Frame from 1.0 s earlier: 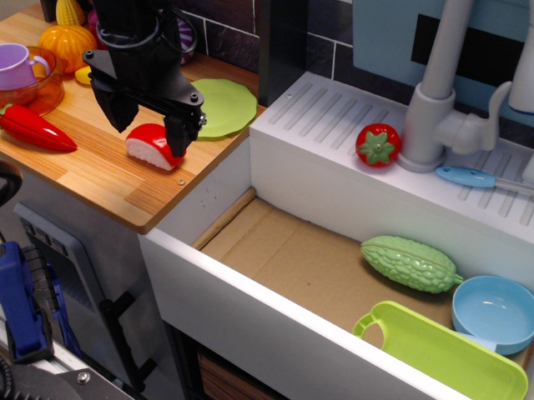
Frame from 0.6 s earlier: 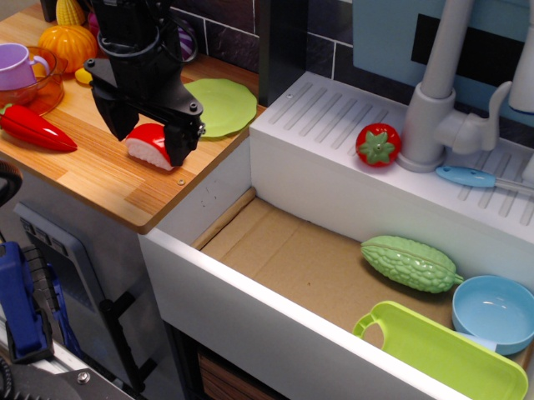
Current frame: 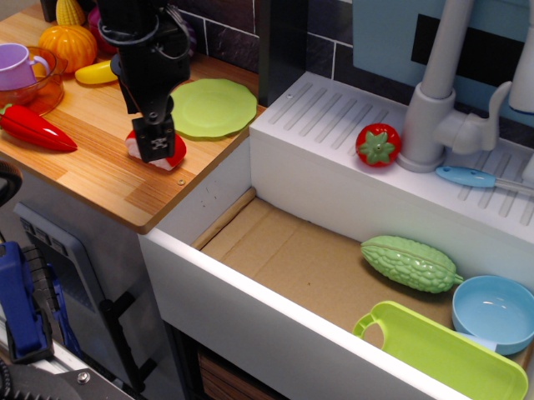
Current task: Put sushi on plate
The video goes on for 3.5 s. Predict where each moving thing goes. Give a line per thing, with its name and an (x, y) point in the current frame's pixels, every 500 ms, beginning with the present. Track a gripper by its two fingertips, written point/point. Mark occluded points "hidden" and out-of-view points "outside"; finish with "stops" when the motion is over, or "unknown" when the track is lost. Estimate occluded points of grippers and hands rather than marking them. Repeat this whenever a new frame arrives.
red and white toy sushi: (155, 147) (155, 147) (155, 147) (156, 145) (156, 143) (167, 122) (184, 86) (198, 87)
black robot gripper: (148, 118)/(158, 159) (150, 125)/(141, 166) (155, 121)/(144, 160) (158, 127)/(150, 160) (160, 133)/(156, 159) (171, 112)/(168, 138) (189, 78)/(188, 102) (203, 78)/(199, 102)

